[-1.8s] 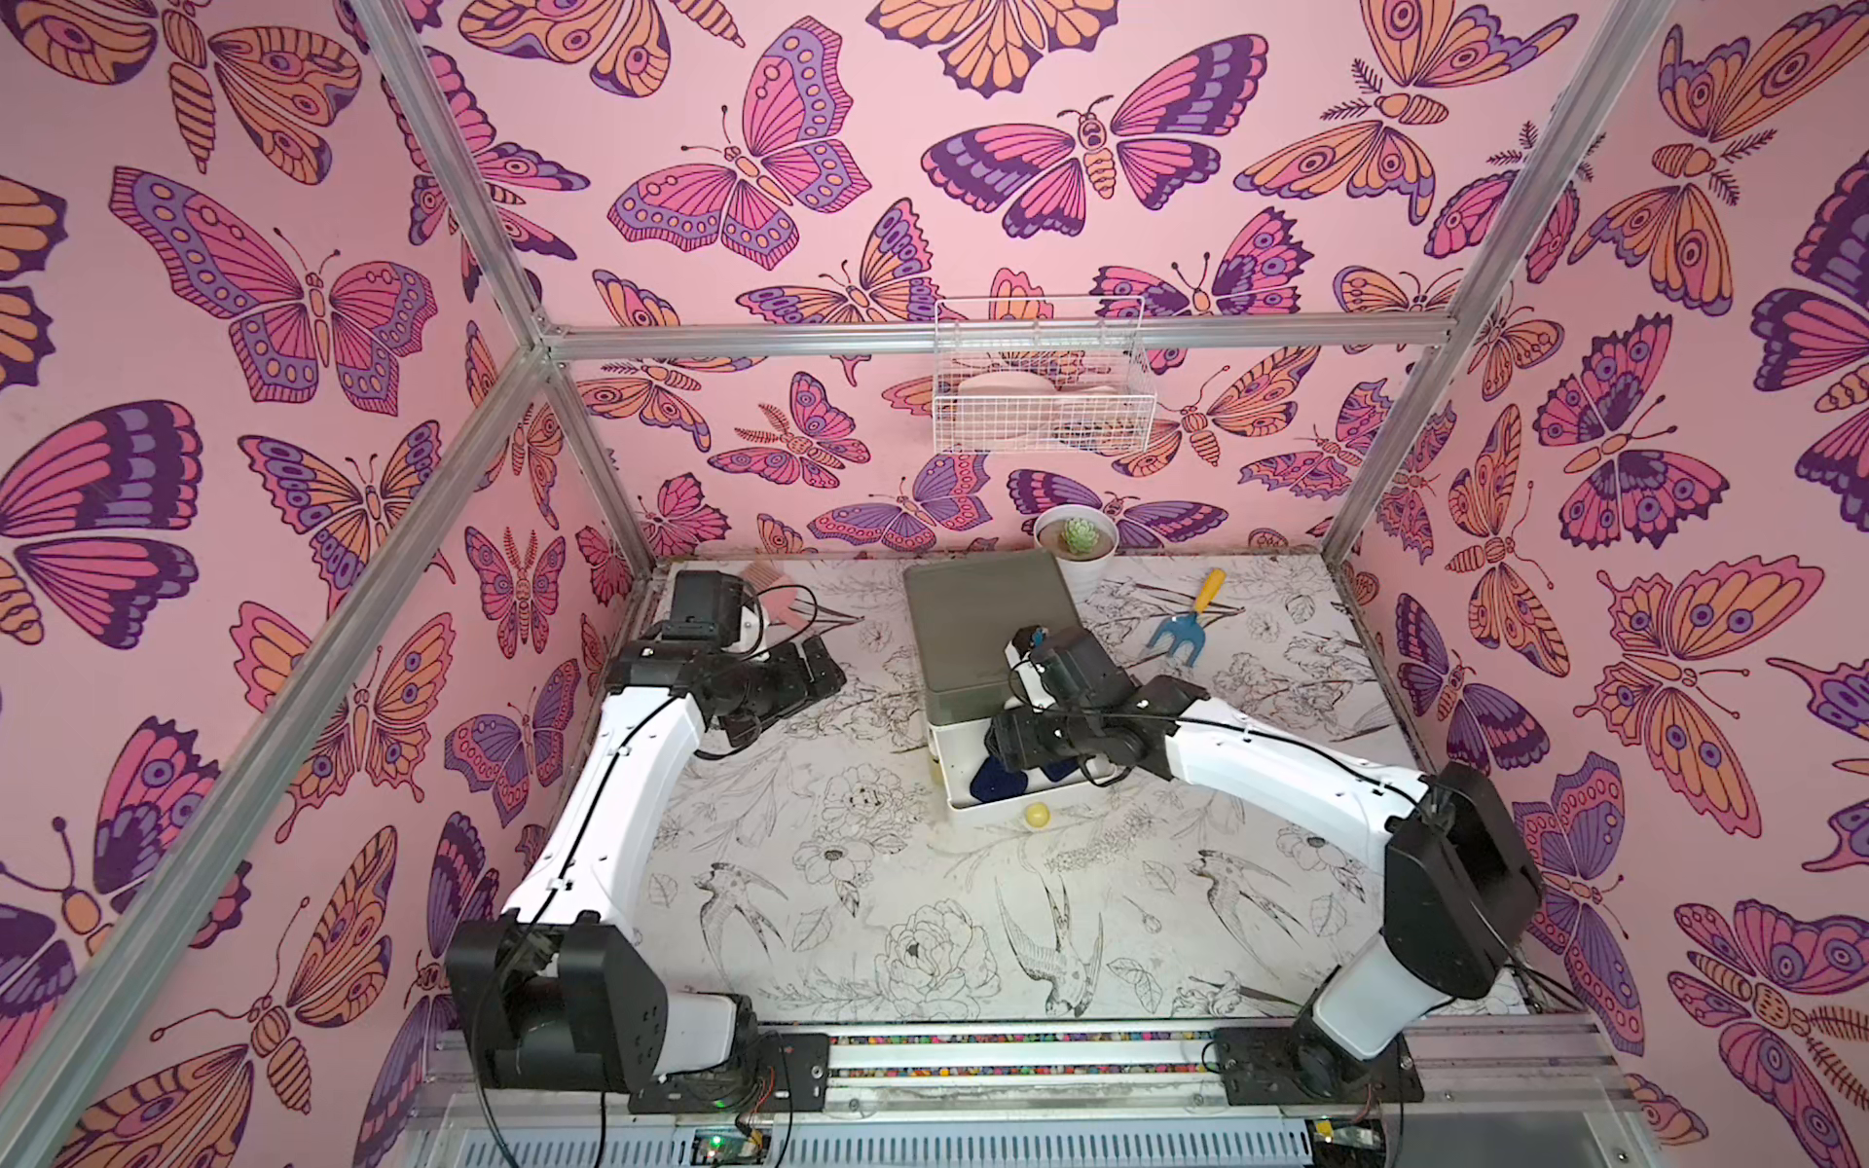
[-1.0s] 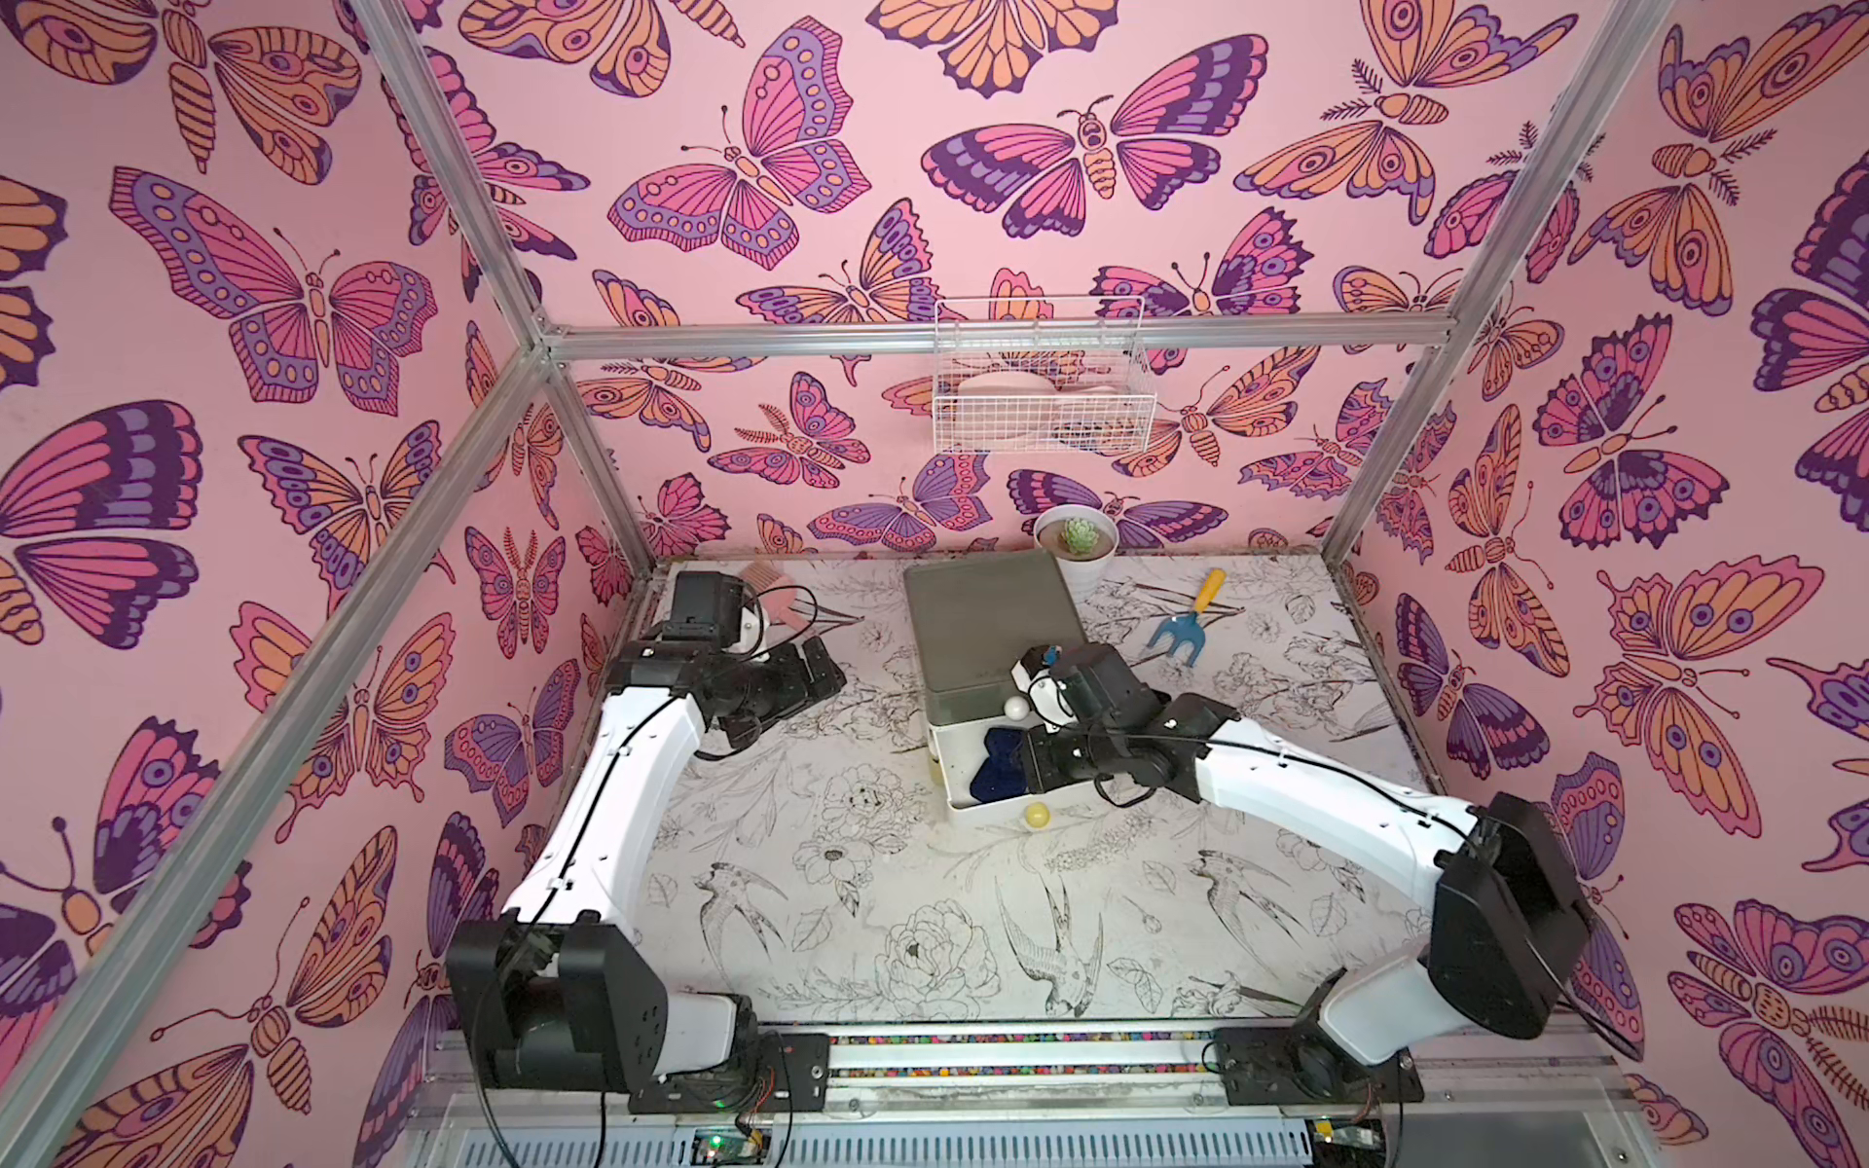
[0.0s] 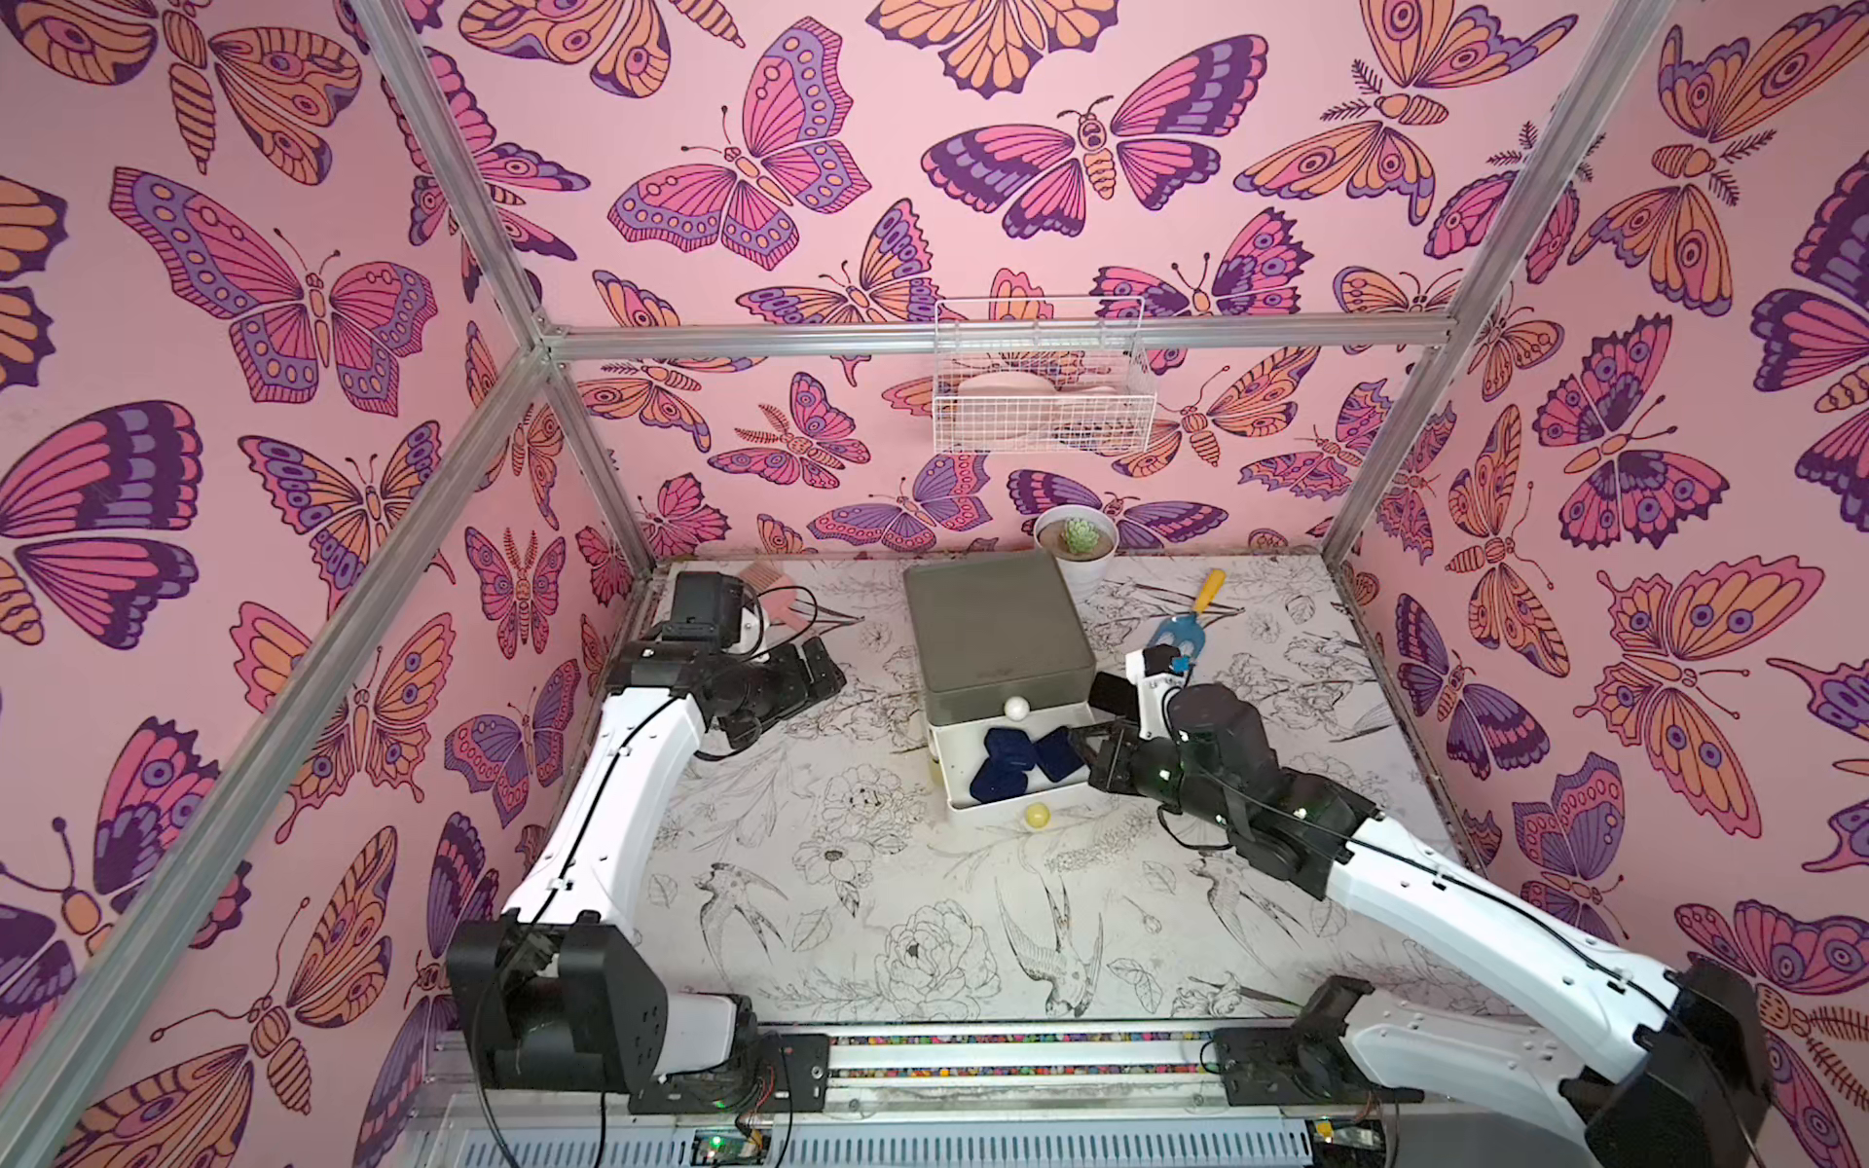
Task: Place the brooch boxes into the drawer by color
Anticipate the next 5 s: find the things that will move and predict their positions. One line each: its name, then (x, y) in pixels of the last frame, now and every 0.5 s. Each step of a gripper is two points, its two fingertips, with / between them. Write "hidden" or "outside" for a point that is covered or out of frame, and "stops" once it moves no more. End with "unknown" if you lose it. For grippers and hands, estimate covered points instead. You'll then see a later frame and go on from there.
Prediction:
robot's right gripper: (1072, 734)/(1073, 735) (1085, 729)/(1086, 731) (1061, 735)/(1062, 737) (1042, 745)/(1043, 746) (1026, 755)/(1027, 757) (1017, 756)/(1018, 758) (1020, 718)/(1022, 722) (1065, 712)/(1078, 750) (1123, 810)/(1124, 812) (1087, 805)/(1087, 806) (1051, 739)/(1051, 740)

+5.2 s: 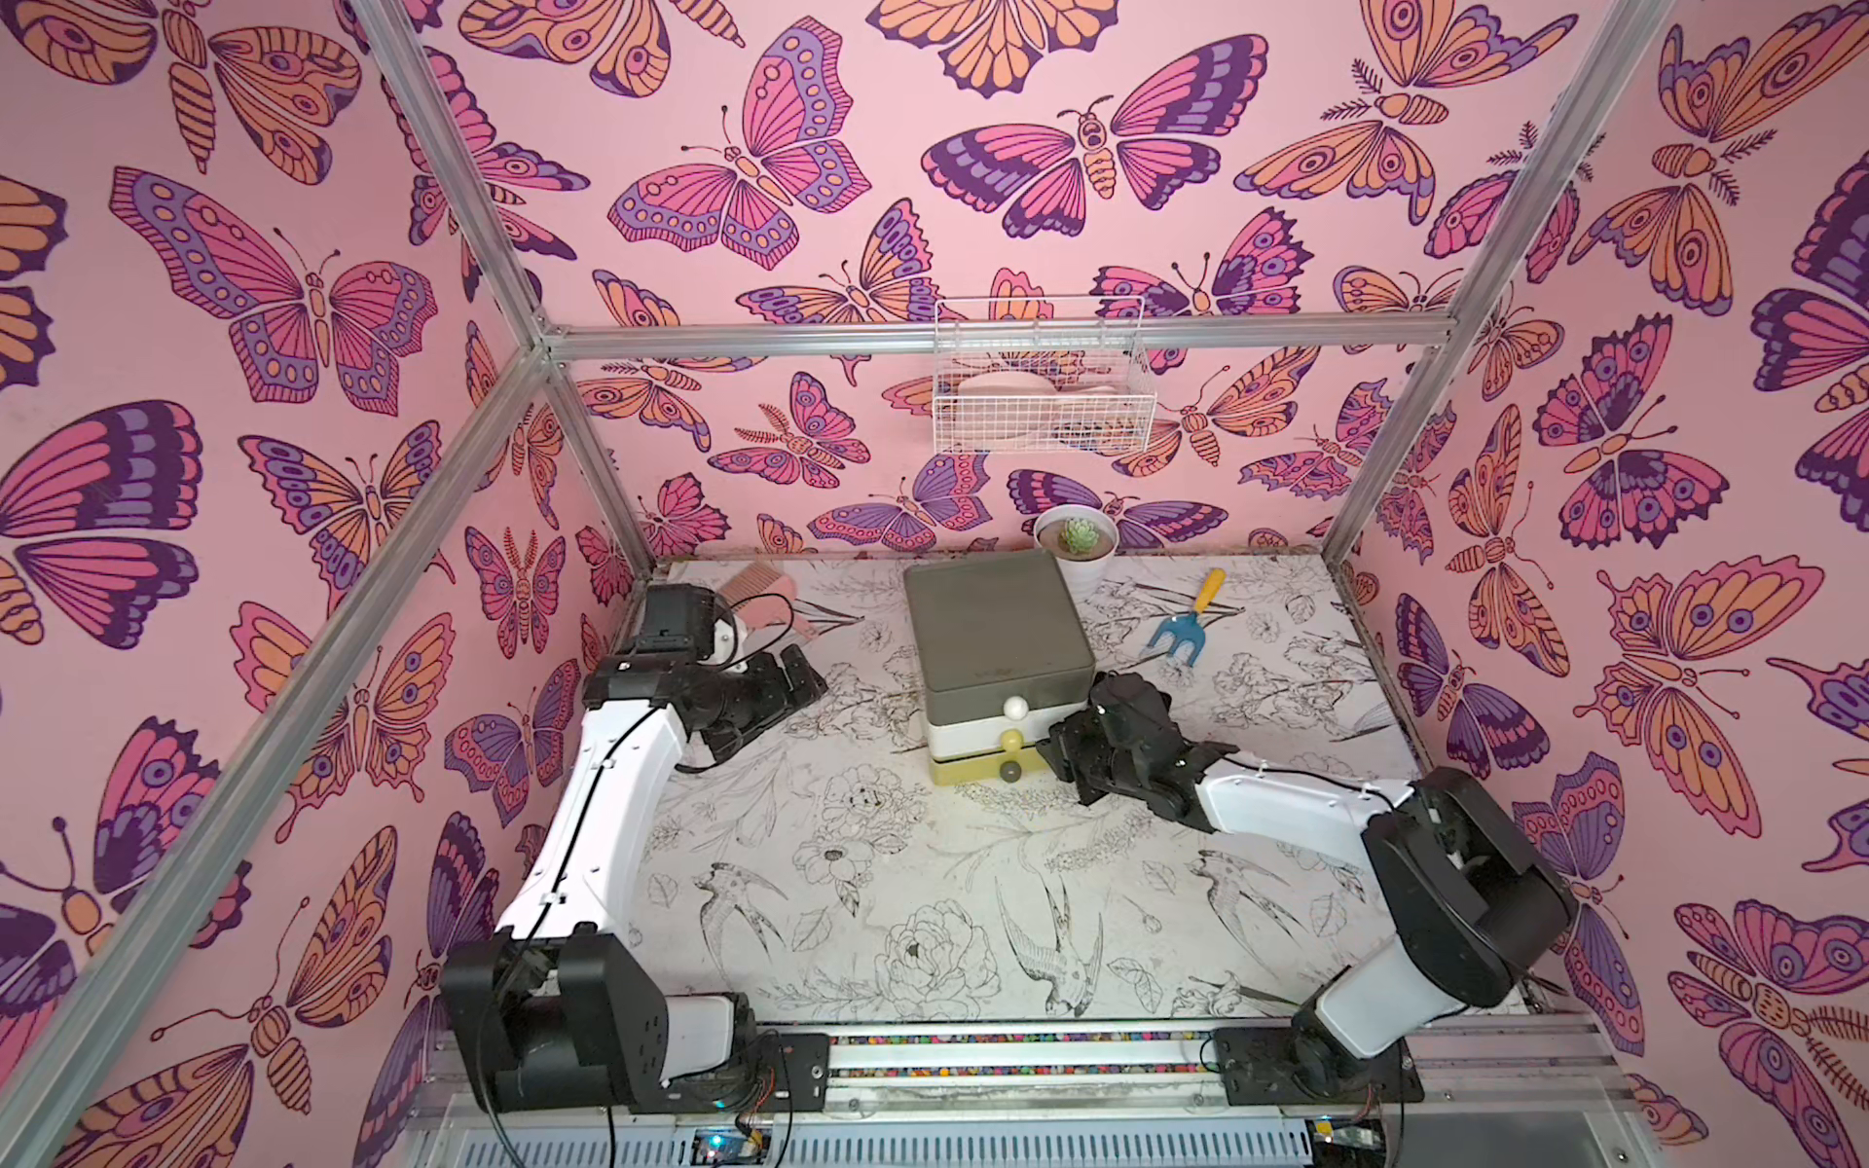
robot's left gripper: (763, 727)/(825, 686) (776, 729)/(837, 688) (819, 727)/(877, 687) (819, 728)/(876, 687) (816, 732)/(875, 692) (815, 732)/(874, 693) (815, 732)/(874, 693) (814, 734)/(873, 695) stops
robot's right gripper: (1040, 745)/(1040, 746) (1099, 733)/(1110, 761) (1105, 767)/(1122, 805) (1036, 751)/(1037, 789) (1030, 749)/(1026, 787) (1114, 734)/(1122, 772) (1074, 742)/(1089, 777) (1058, 737)/(1075, 770) (1056, 743)/(1073, 776) (1057, 744)/(1069, 770) (1067, 756)/(1076, 777)

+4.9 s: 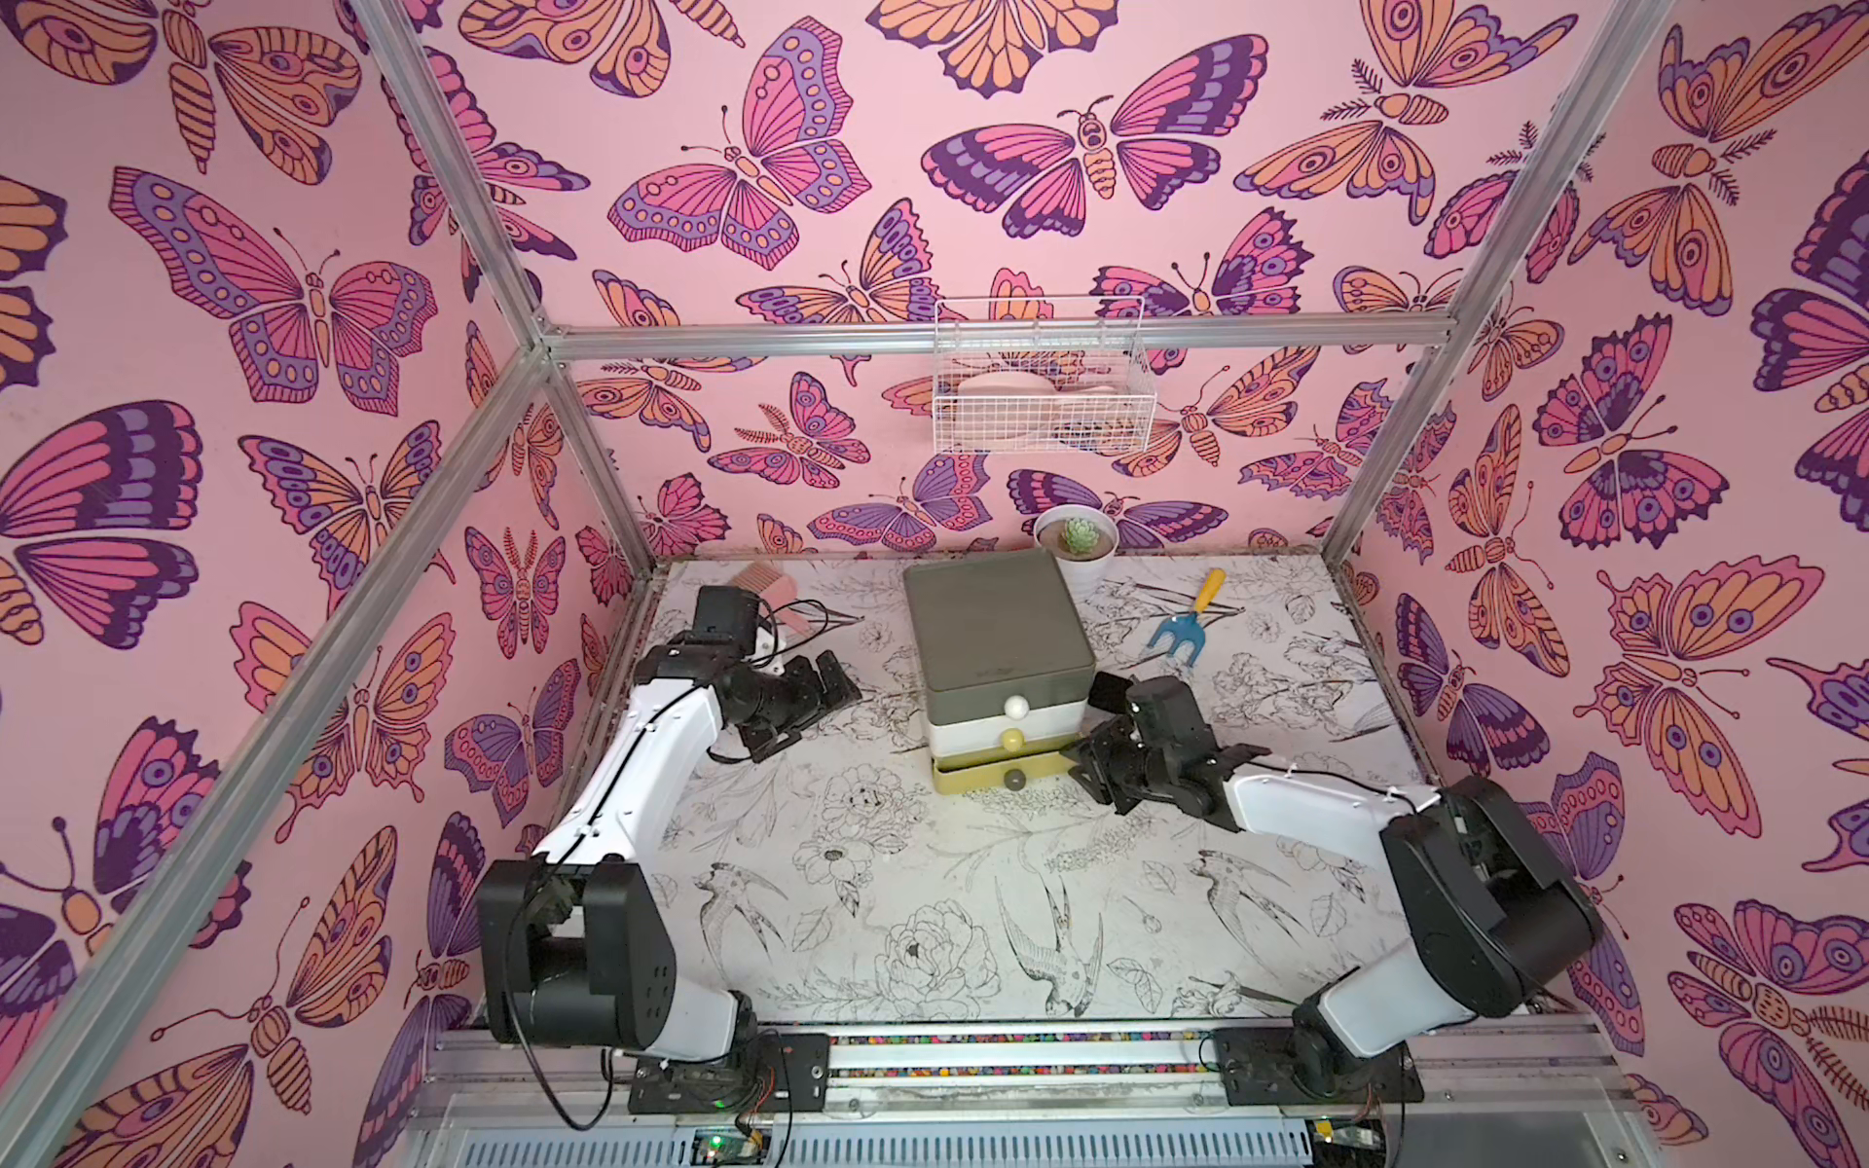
yellow drawer with grey knob: (1008, 753) (1010, 762) (1010, 762) (1011, 764) (1013, 770) (1013, 771) (1013, 771) (1013, 771) (1013, 771) (1015, 774) (1020, 791)
robot's right gripper: (1063, 751)/(1072, 772) (1078, 754)/(1090, 780) (1073, 754)/(1085, 777) (1077, 765)/(1083, 778) (1097, 790)/(1103, 803) (1093, 754)/(1097, 762) (1102, 728)/(1128, 742) (1094, 778)/(1119, 783) (1086, 764)/(1102, 768) (1092, 773)/(1099, 774) (1104, 803)/(1111, 804)

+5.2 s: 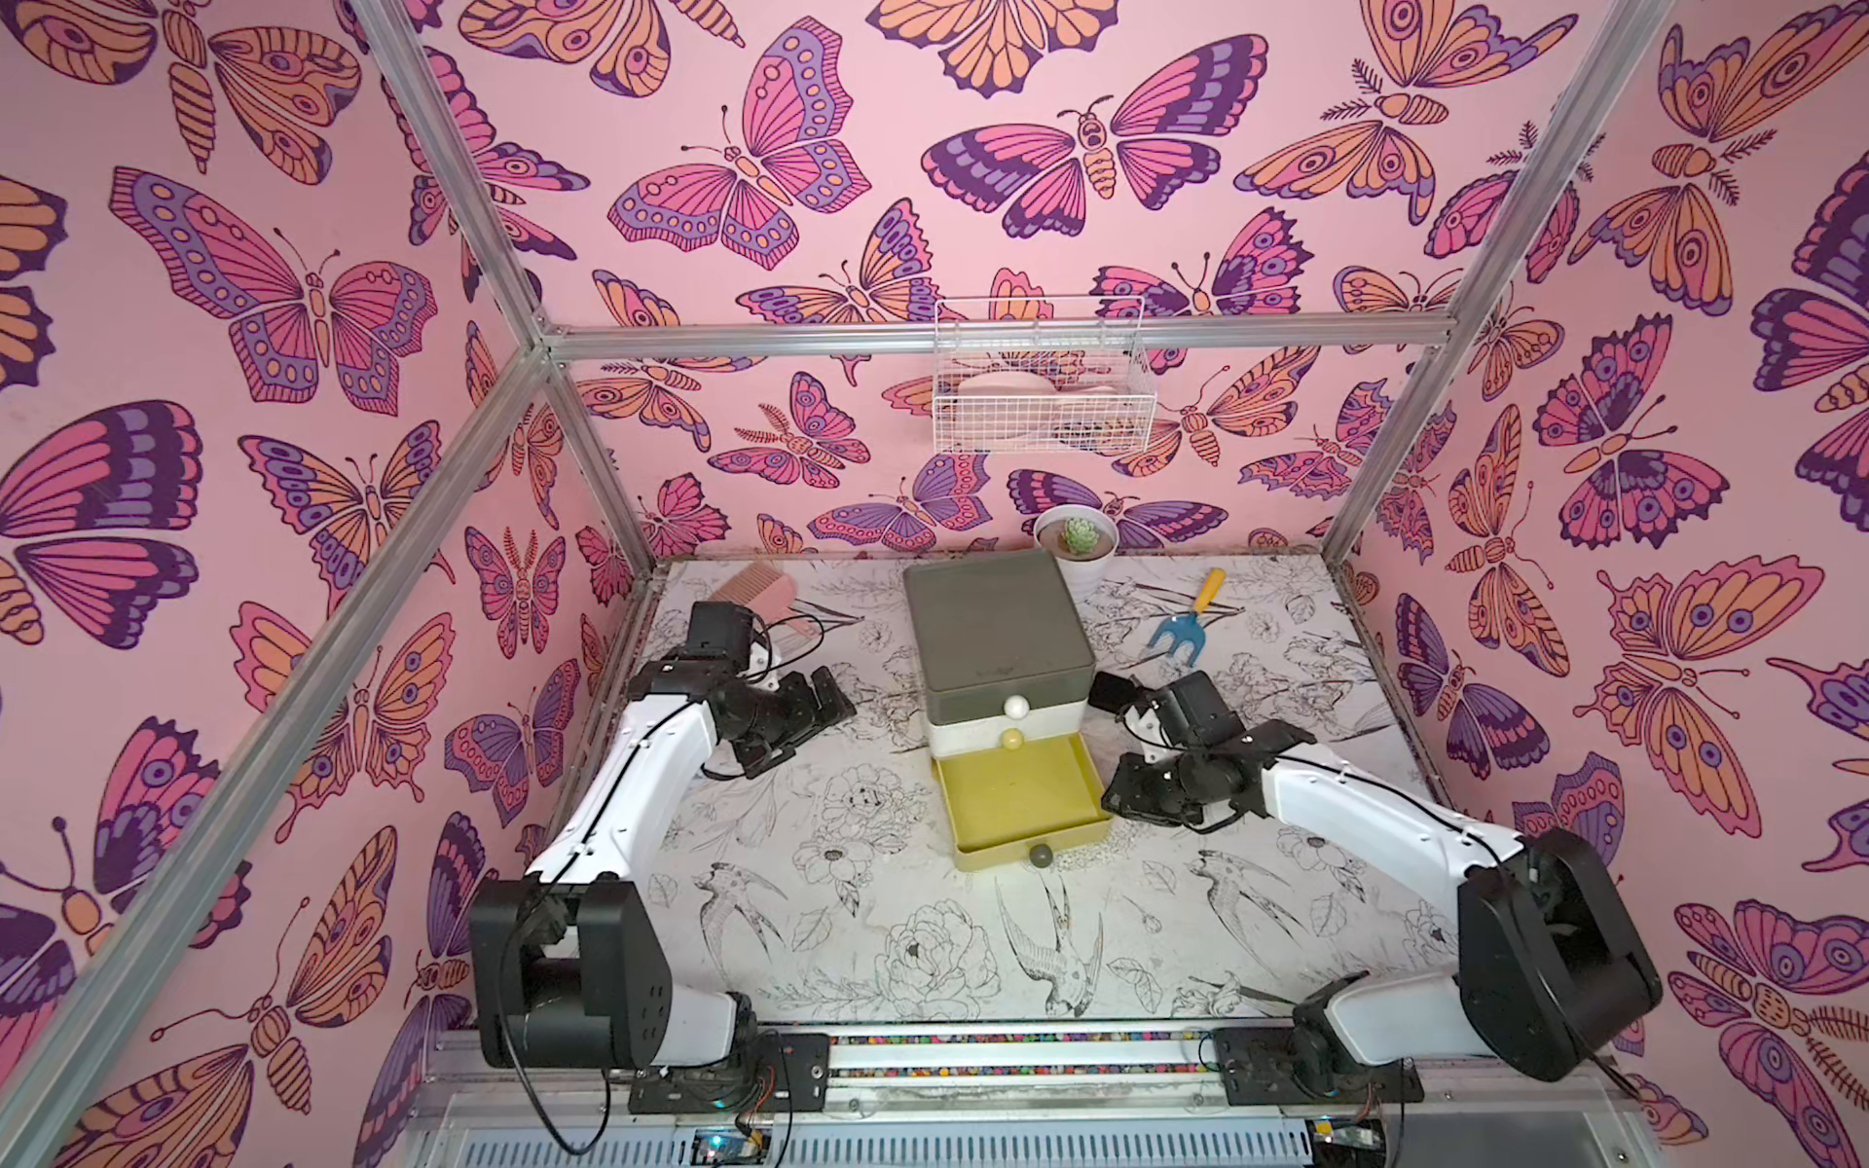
robot's right gripper: (1102, 804)/(1120, 808) (1116, 721)/(1160, 733) (1143, 719)/(1202, 734) (1128, 710)/(1187, 721) (1123, 708)/(1172, 715) (1127, 708)/(1171, 714) (1143, 732)/(1191, 737) (1132, 700)/(1183, 702) (1131, 708)/(1173, 709) (1142, 716)/(1180, 718) (1114, 726)/(1153, 726)

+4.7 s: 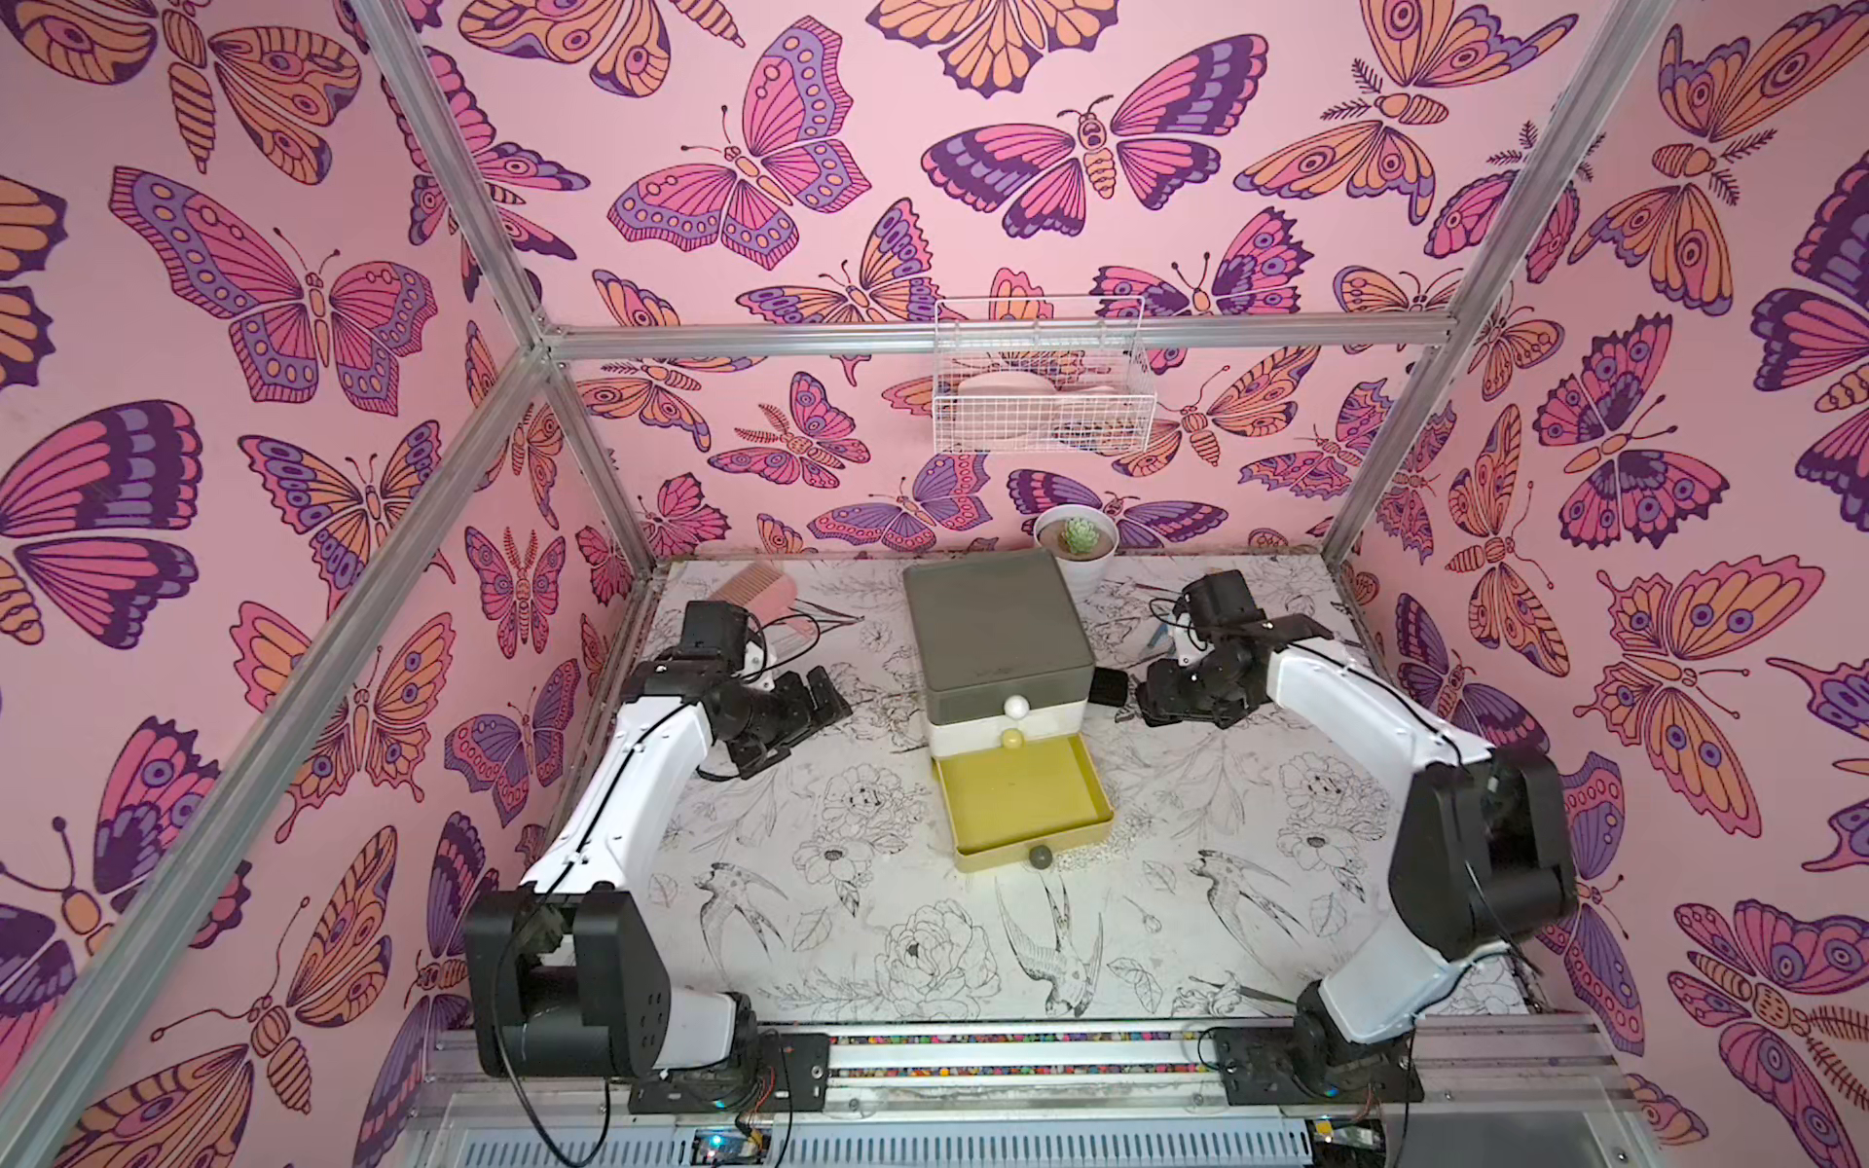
black brooch box: (1159, 701) (1098, 773) (1013, 788) (992, 796) (1006, 815) stops
black brooch box: (1110, 686) (1110, 686) (1110, 686) (1110, 686) hidden hidden (1110, 686) (1110, 686) (1111, 684) (1120, 697) (1121, 730)
robot's right gripper: (1142, 706)/(1182, 709) (1091, 781)/(1129, 777) (1001, 798)/(1038, 790) (982, 792)/(1026, 784) (993, 768)/(1047, 758) (1126, 669)/(1190, 683) (1083, 670)/(1143, 678) (1085, 676)/(1136, 683) (1084, 685)/(1134, 691) (1101, 700)/(1138, 705) (1093, 747)/(1129, 751)

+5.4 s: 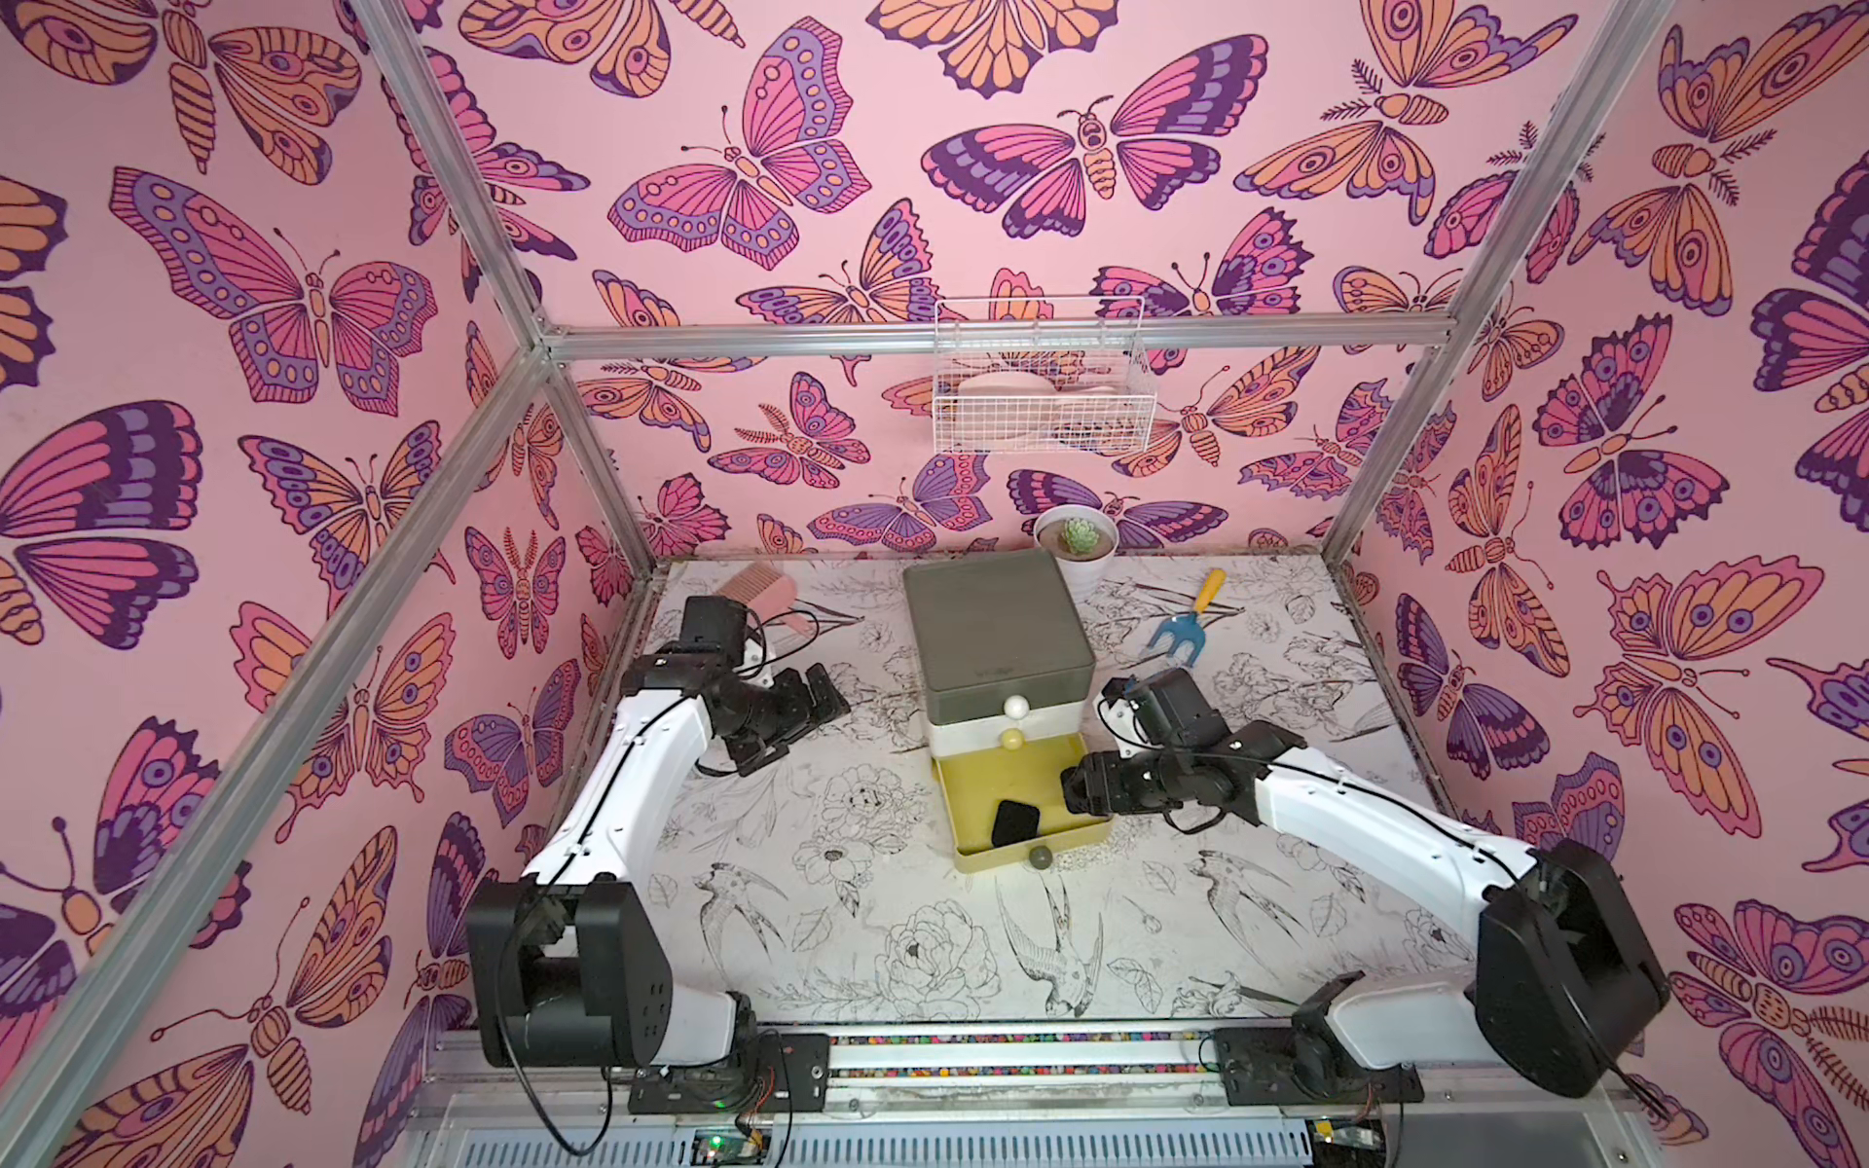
yellow drawer with grey knob: (1022, 797) (1022, 797) (1022, 797) (1022, 797) (1025, 791) (1016, 771) (1016, 771) (1013, 766) (1007, 752) stops
black brooch box: (1013, 823) (1013, 823) (1013, 823) (1013, 823) (1016, 812) (999, 774) (999, 774) (995, 769) hidden hidden hidden
black brooch box: (1083, 788) (1072, 799) (1066, 806) (1066, 806) (1066, 794) (1051, 759) (1051, 759) (1048, 756) hidden hidden hidden
robot's right gripper: (1068, 793)/(1105, 792) (1059, 795)/(1105, 792) (1086, 791)/(1111, 789) (1109, 864)/(1110, 864) (1074, 832)/(1075, 832) (1054, 791)/(1055, 791) (1128, 772)/(1129, 772) (1098, 774)/(1098, 775) (1072, 767)/(1073, 768) (1061, 761)/(1062, 762) (1107, 752)/(1138, 779)

